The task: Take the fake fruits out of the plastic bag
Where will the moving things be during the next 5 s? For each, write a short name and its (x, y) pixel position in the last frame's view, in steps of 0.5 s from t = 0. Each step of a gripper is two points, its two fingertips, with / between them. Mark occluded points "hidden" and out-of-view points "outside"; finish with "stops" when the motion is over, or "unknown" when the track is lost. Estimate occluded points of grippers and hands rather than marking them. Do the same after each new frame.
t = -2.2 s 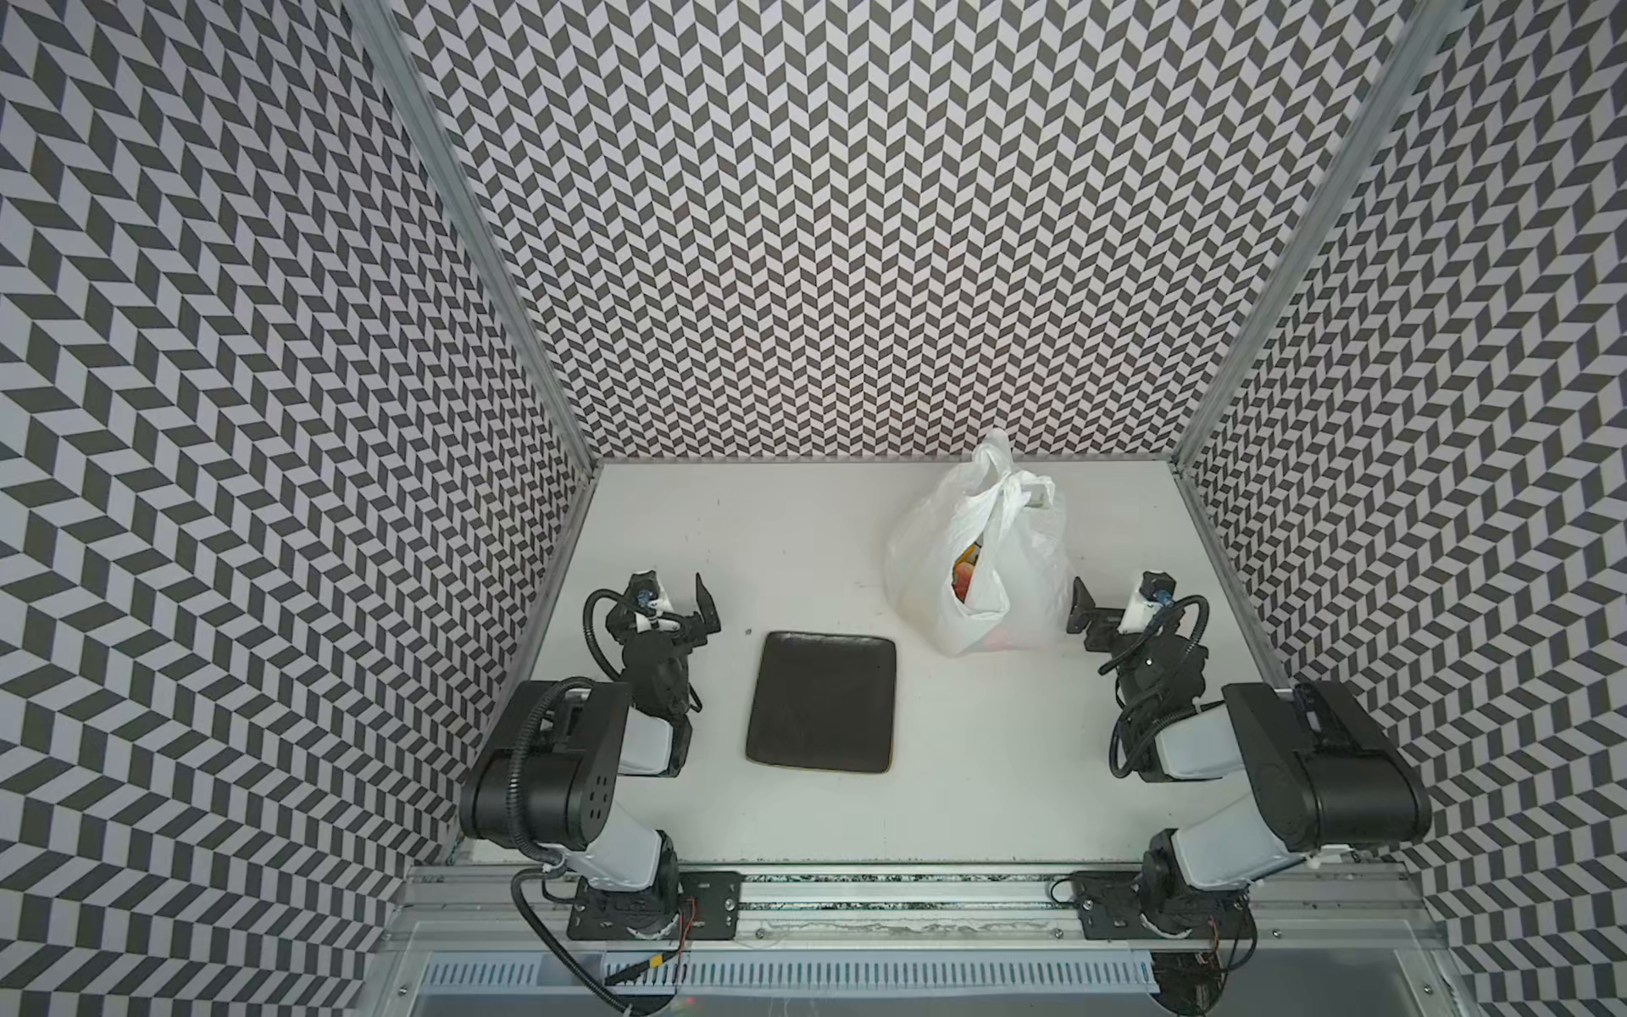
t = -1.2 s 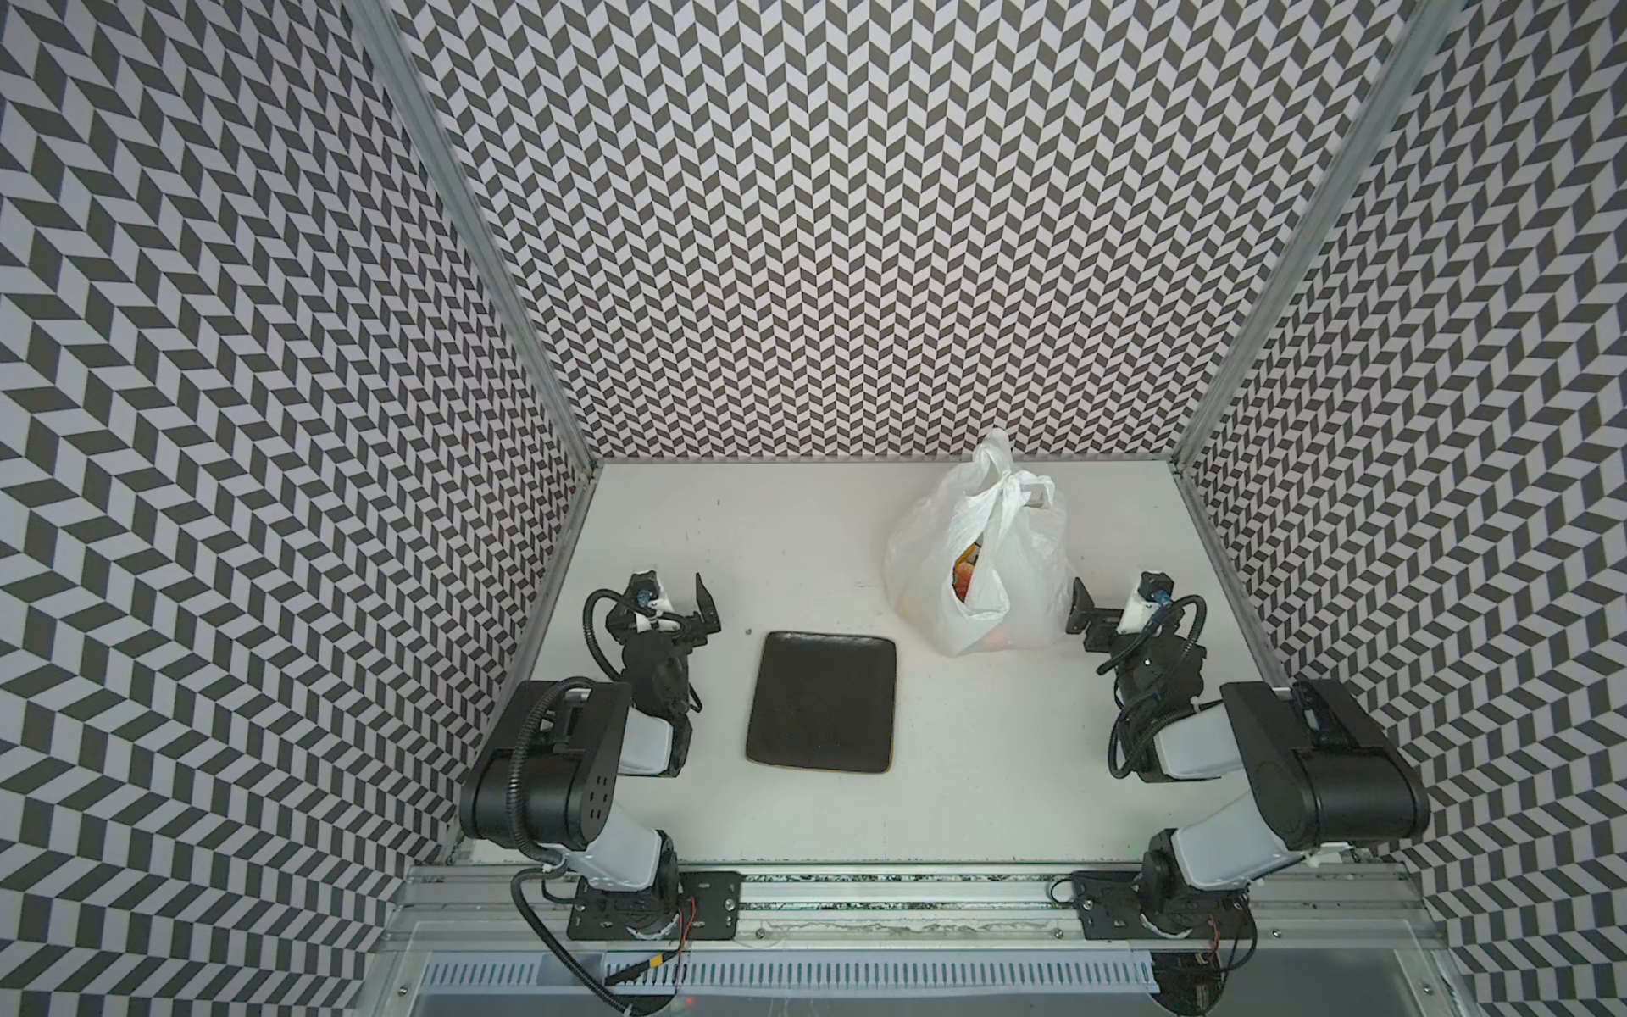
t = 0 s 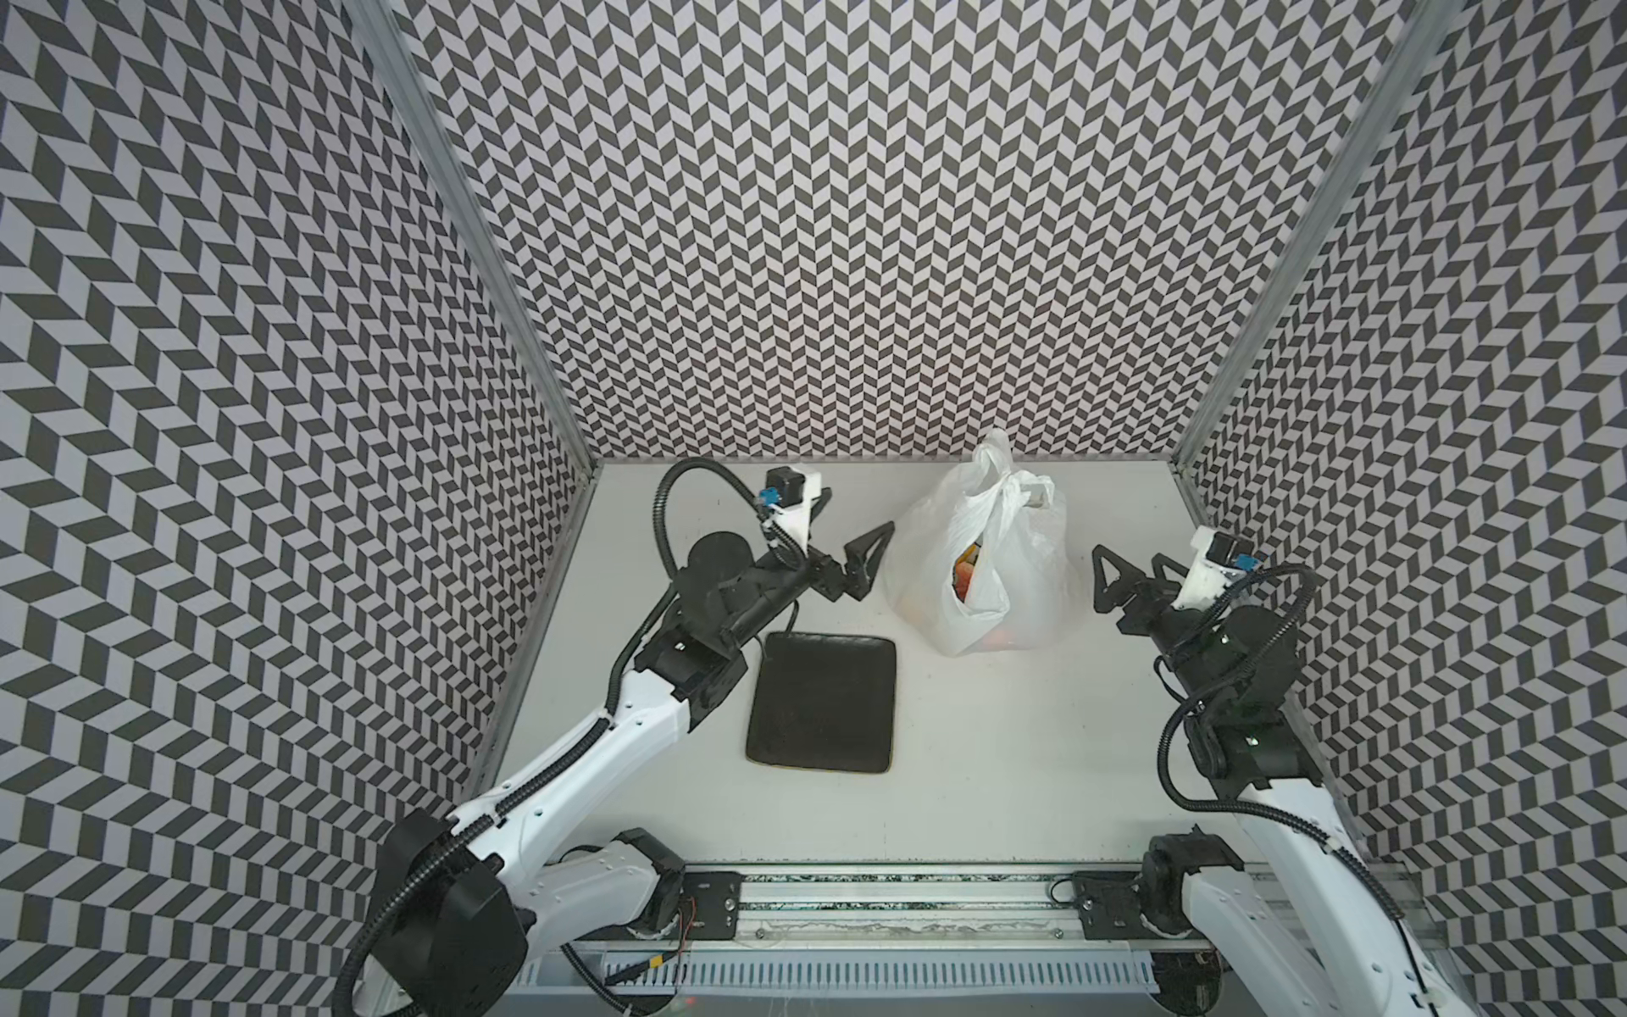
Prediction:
white plastic bag: (979, 554) (979, 554) (981, 555) (979, 557) (983, 559) (994, 564) (1004, 574) (1007, 580) stops
left gripper: (831, 493)/(895, 521) (942, 496)/(985, 530) (968, 500)/(989, 515) (974, 508)/(977, 514) (967, 515)/(972, 520) (941, 535)/(946, 540) (914, 564)/(919, 569) (917, 590)/(920, 595) (925, 602)/(927, 607) (933, 610)/(936, 615) (920, 632)/(923, 638)
right gripper: (1096, 544)/(1157, 554) (1083, 564)/(1139, 570) (1073, 558)/(1127, 560) (1023, 519)/(1069, 507) (1000, 487)/(1021, 485) (1039, 556)/(1050, 556) (1083, 641)/(1091, 641) (1137, 605)/(1161, 618) (1163, 528)/(1206, 552) (966, 547)/(994, 539) (979, 583)/(1002, 571)

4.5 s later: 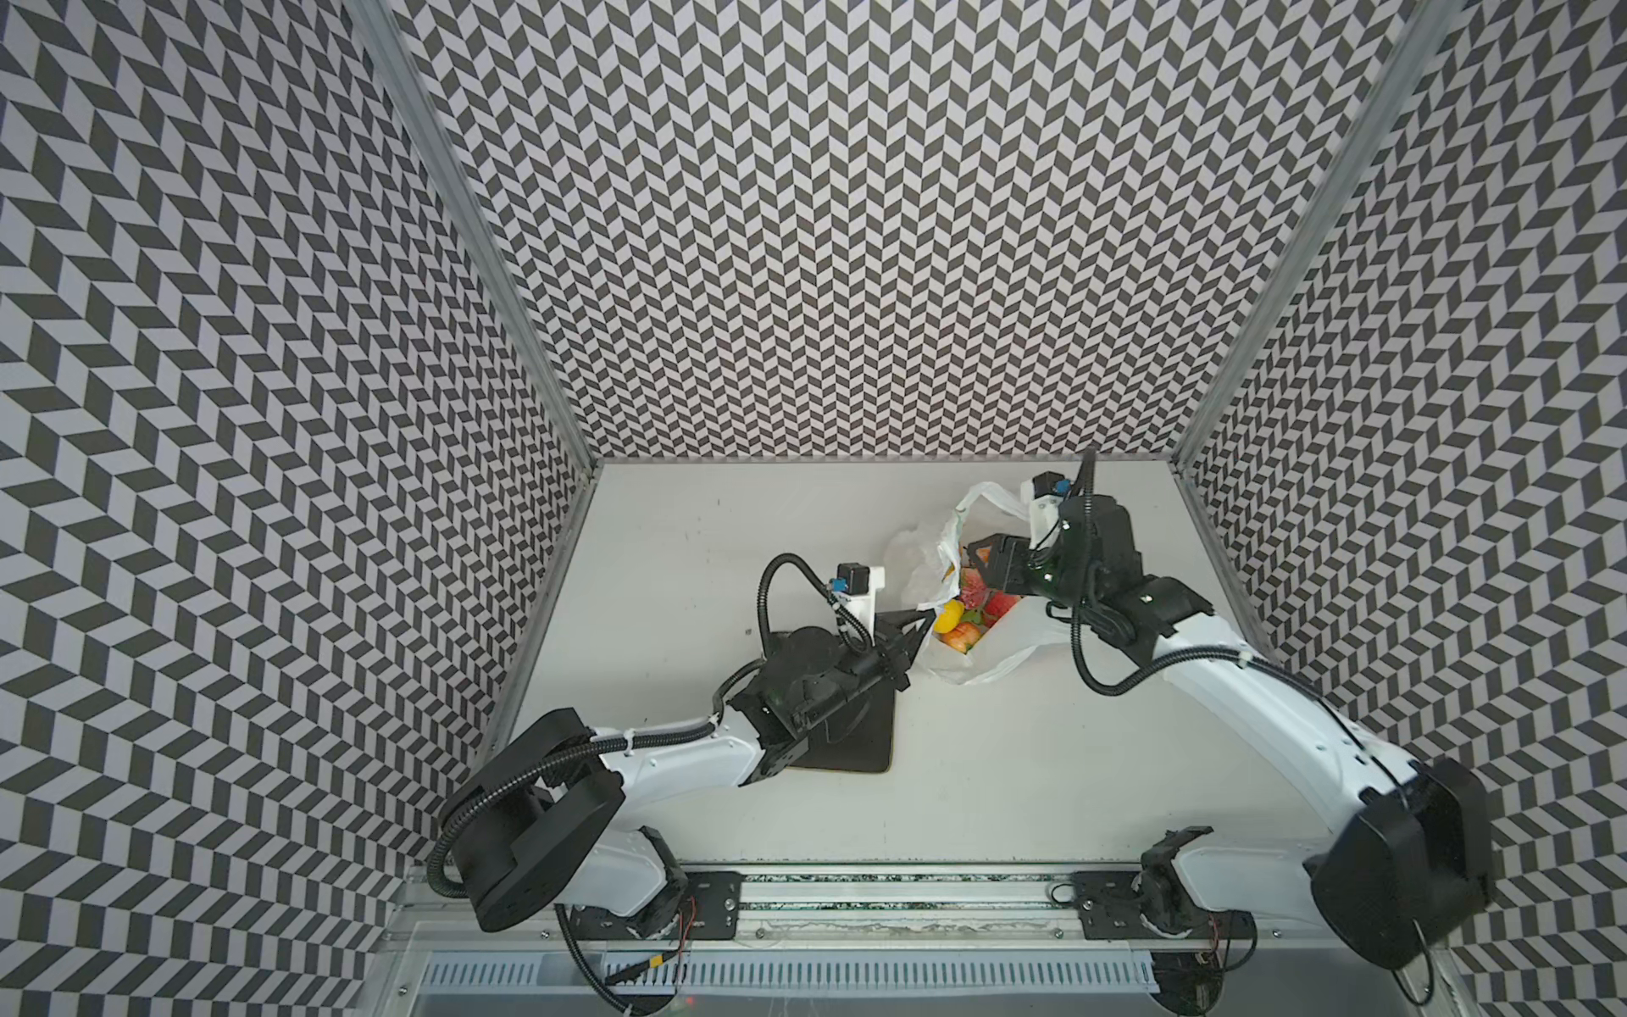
yellow pear with leafy stem: (946, 615) (955, 628) (961, 636) hidden hidden hidden (1055, 603) (1052, 593) (1046, 576) (915, 615) (810, 662)
left gripper: (933, 610)/(936, 615) (920, 632)/(923, 638) (912, 644)/(914, 649) (911, 638)/(914, 643) (913, 633)/(916, 638) (915, 633)/(917, 638) (908, 629)/(934, 631) (870, 617)/(918, 616) (808, 601)/(867, 598) (711, 620)/(763, 601) (662, 651)/(708, 621)
right gripper: (966, 547)/(994, 539) (979, 583)/(1002, 571) (972, 613)/(991, 588) (942, 626)/(956, 589) (935, 627)/(947, 595) (954, 624)/(968, 595) (996, 608)/(1027, 600) (1021, 589)/(1068, 593) (1015, 577)/(1070, 569) (892, 629)/(938, 603) (793, 683)/(823, 648)

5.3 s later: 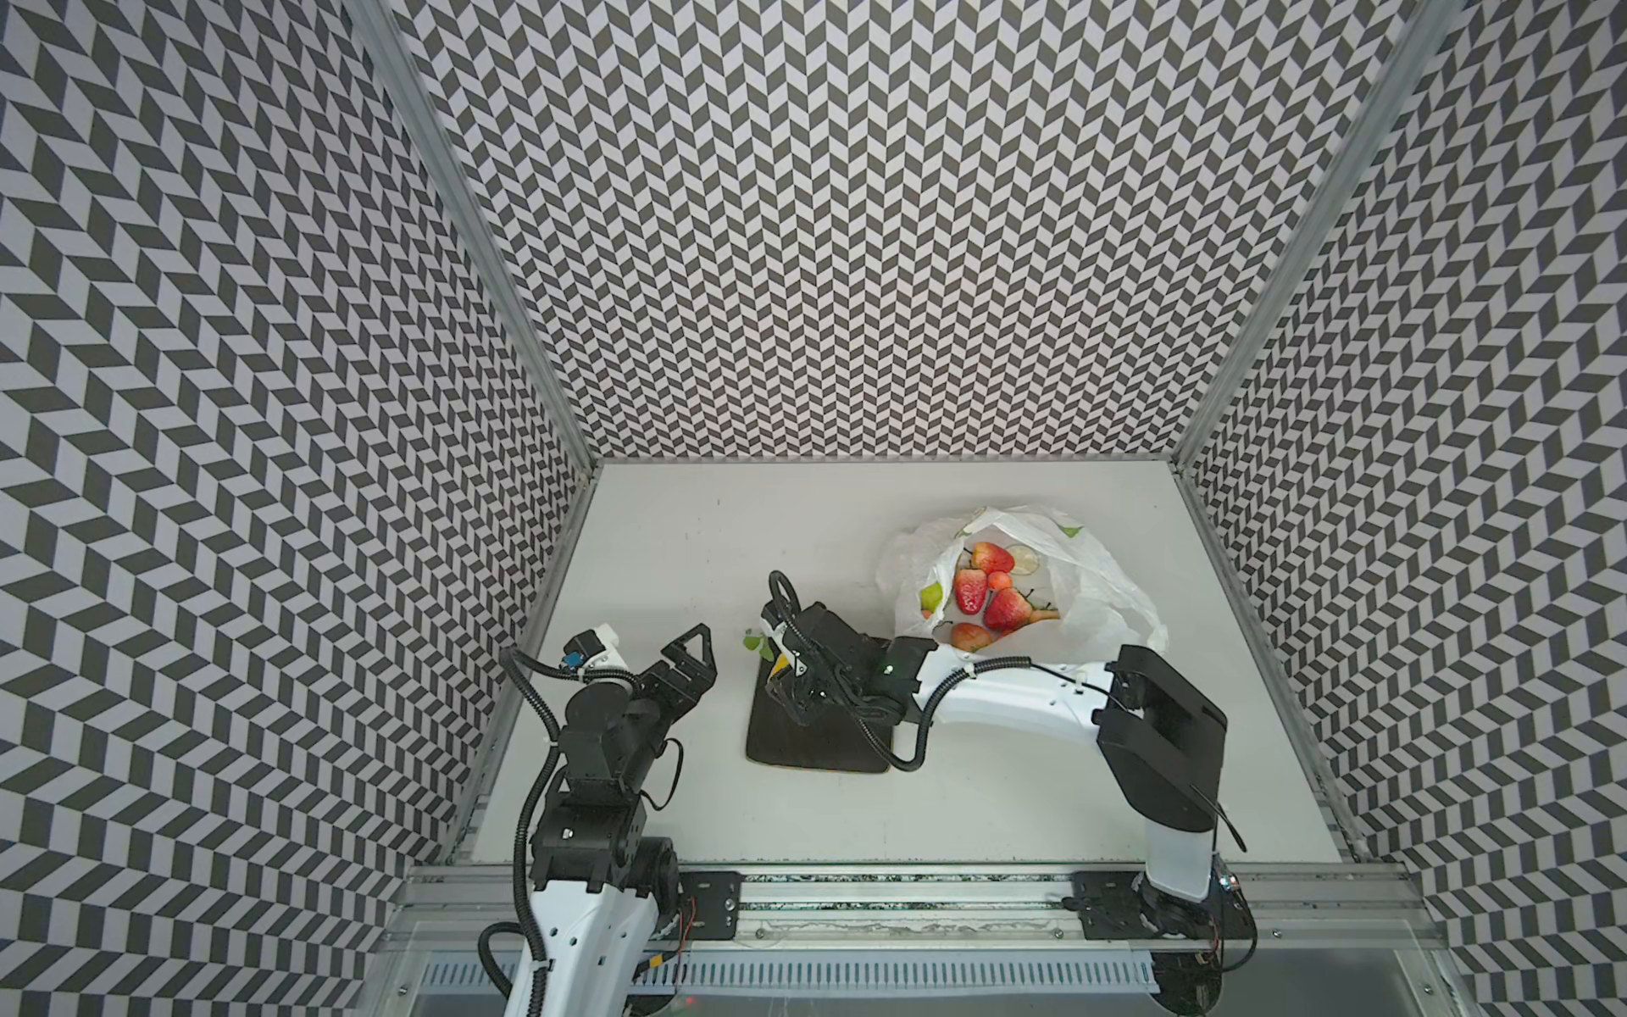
left gripper: (661, 651)/(707, 625) (672, 649)/(718, 622) (677, 643)/(726, 616) (679, 636)/(730, 610) (719, 597)/(775, 582) (877, 608)/(938, 623) (920, 615)/(956, 625) (911, 635)/(918, 640) (914, 671)/(919, 676) stops
right gripper: (770, 681)/(796, 648) (773, 675)/(809, 648) (769, 662)/(811, 638) (760, 633)/(806, 613) (923, 592)/(971, 570) (984, 608)/(1017, 595) (981, 615)/(1014, 605) (987, 640)/(1015, 630) (978, 637)/(1006, 626) (953, 636)/(983, 622) (951, 648)/(976, 631)

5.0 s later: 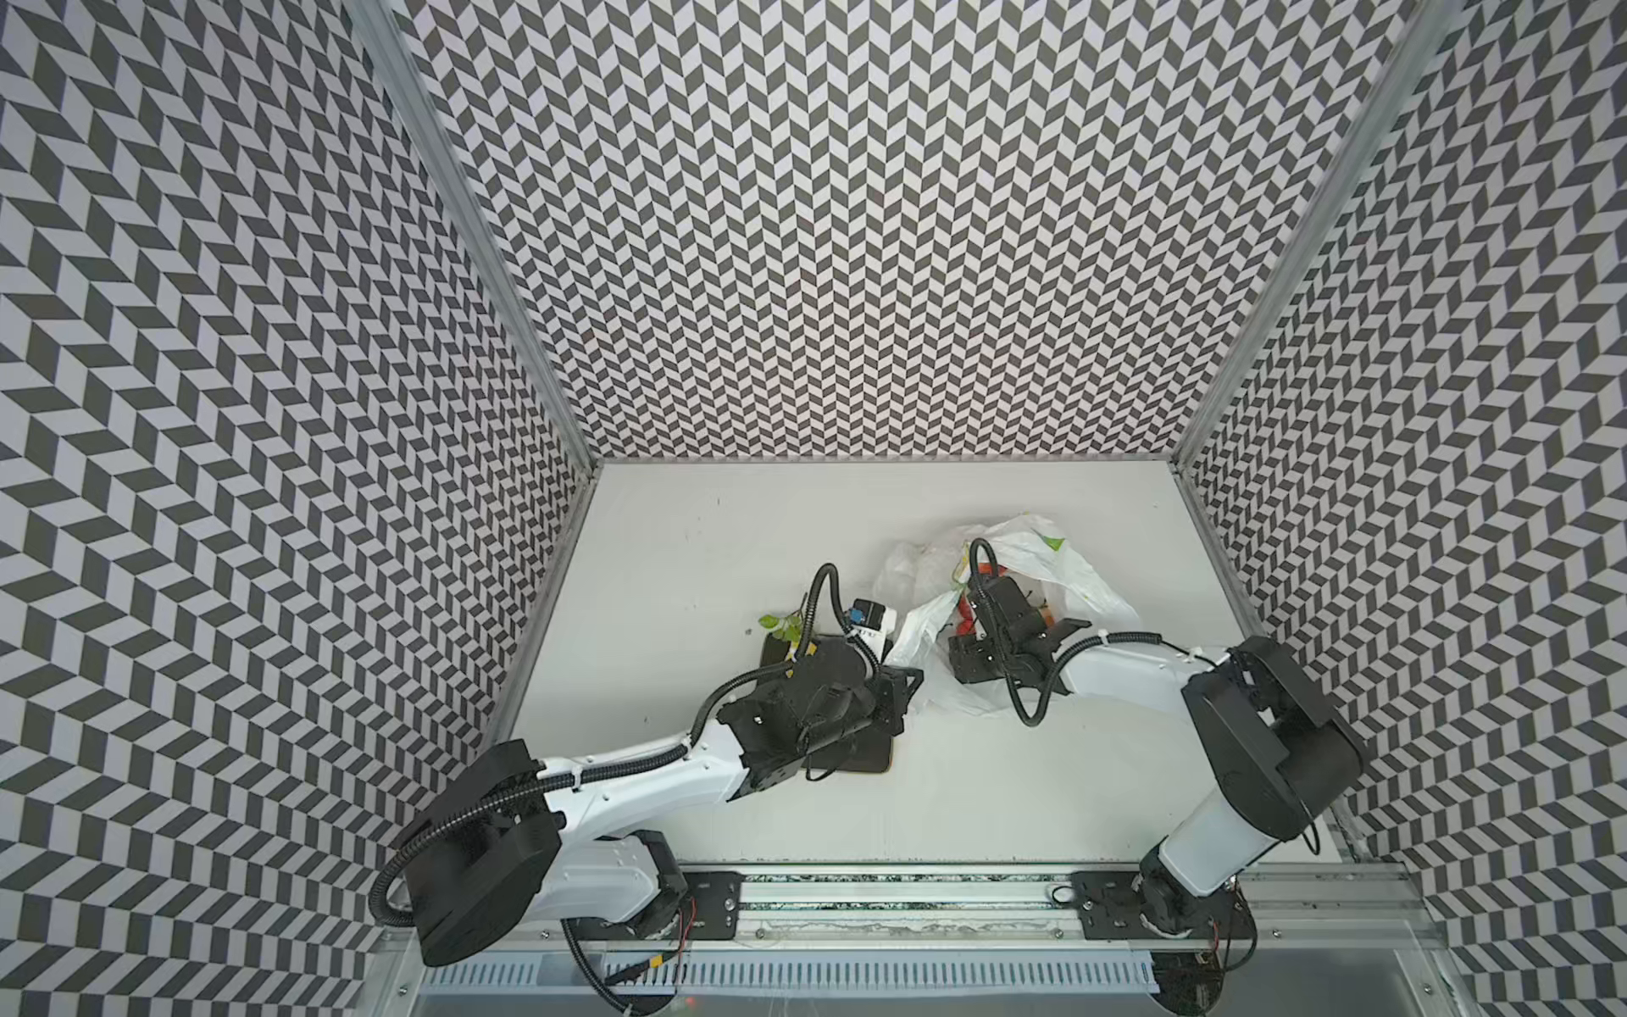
red-orange strawberry: hidden hidden hidden (999, 631) (1028, 628) (1051, 566) (907, 625) (793, 707) hidden hidden (791, 717)
left gripper: (918, 669)/(925, 674) (918, 664)/(925, 669) (918, 664)/(925, 669) (920, 659)/(928, 664) (908, 651)/(949, 666) (884, 639)/(939, 652) (718, 600)/(780, 586) (652, 620)/(707, 595) (658, 632)/(708, 606) (662, 638)/(714, 613) (704, 635)/(762, 619)
right gripper: (951, 648)/(976, 631) (958, 648)/(979, 631) (964, 628)/(994, 620) (971, 628)/(1008, 618) (1004, 640)/(1050, 632) (1023, 579)/(1076, 571) (886, 647)/(933, 623) (780, 736)/(810, 698) (780, 740)/(806, 702) (776, 735)/(804, 698) (817, 702)/(851, 672)

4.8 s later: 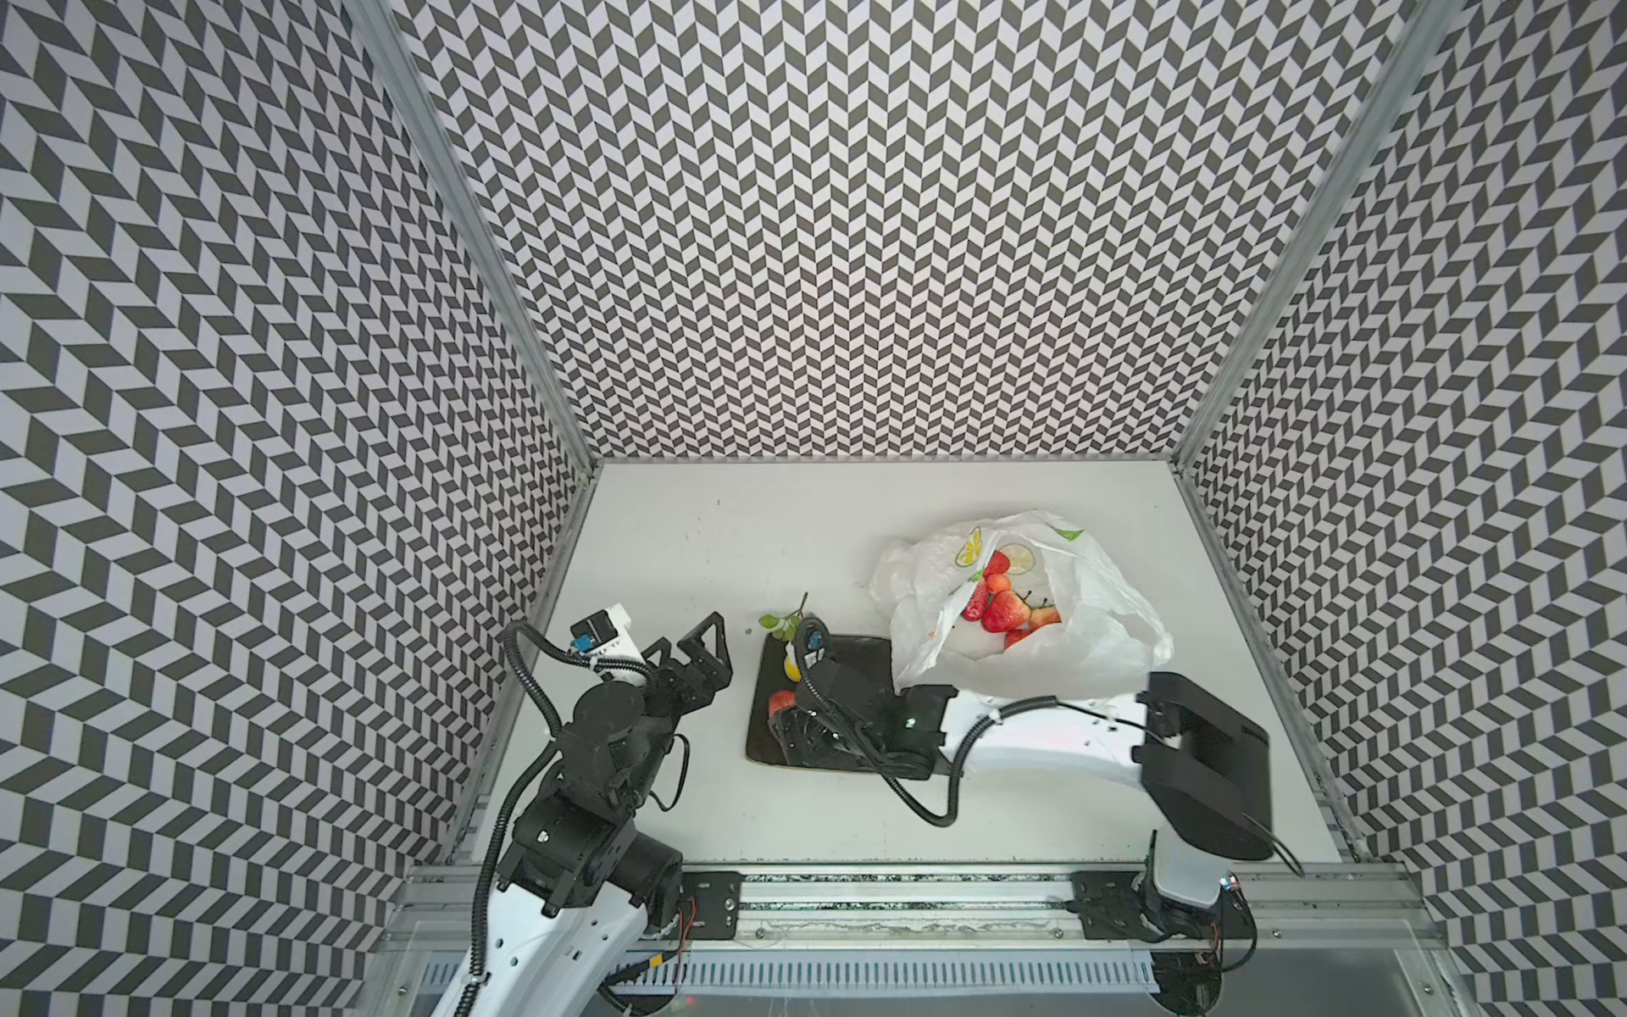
left gripper: (663, 638)/(719, 613) (765, 629)/(826, 628) (867, 620)/(933, 643) (925, 636)/(953, 651) (918, 659)/(925, 666) stops
right gripper: (770, 725)/(806, 689) (887, 669)/(919, 647) (1004, 613)/(1032, 605) (999, 620)/(1027, 610) (1017, 686)/(1040, 669) (1007, 655)/(1027, 632) (997, 623)/(1014, 595) (978, 616)/(996, 588) (967, 610)/(985, 585) (970, 609)/(987, 585) (979, 610)/(1001, 590)

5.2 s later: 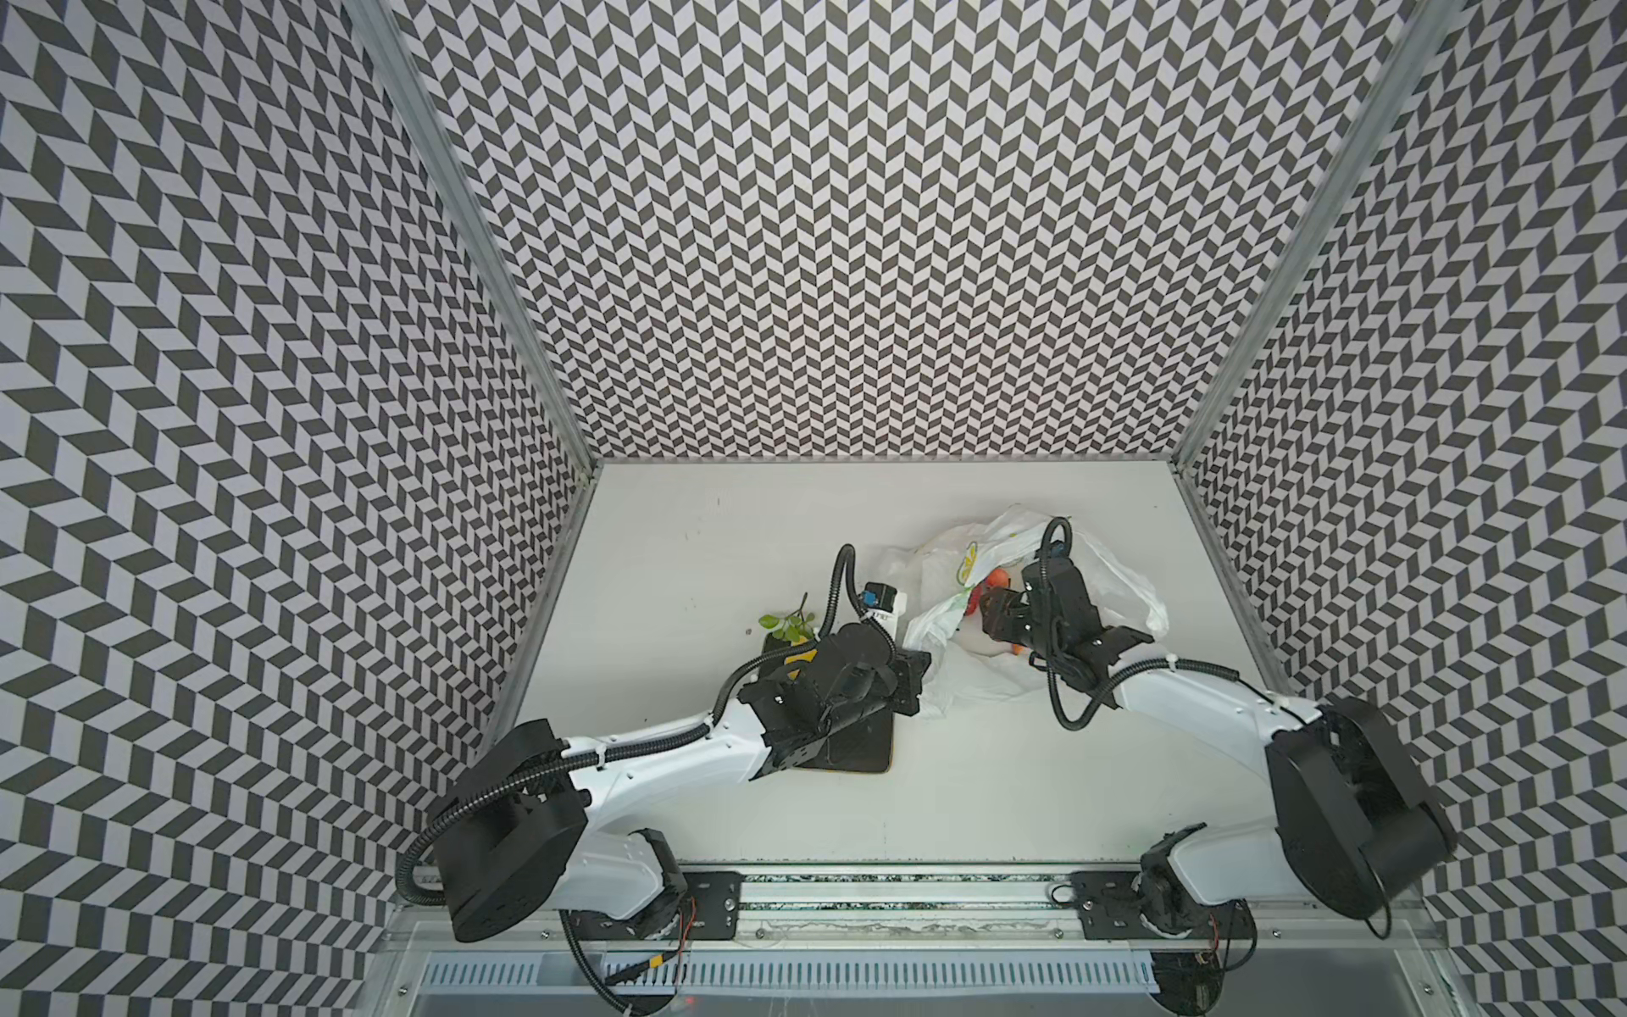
red strawberry with yellow top: (999, 615) (1016, 638) (1035, 642) (1018, 622) (933, 605) (822, 657) (772, 665) (760, 669) hidden hidden hidden
left gripper: (925, 651)/(933, 656) (929, 622)/(934, 627) (931, 630)/(945, 637) (903, 625)/(954, 636) (793, 613)/(854, 613) (702, 629)/(755, 609) (681, 640)/(732, 615) stops
right gripper: (984, 610)/(1009, 595) (996, 630)/(1032, 627) (1011, 633)/(1054, 629) (990, 619)/(1041, 605) (905, 610)/(958, 577) (798, 667)/(842, 633) (753, 668)/(790, 644) (743, 666)/(775, 650) (746, 680)/(775, 657) (749, 694)/(775, 665) (747, 697)/(775, 664)

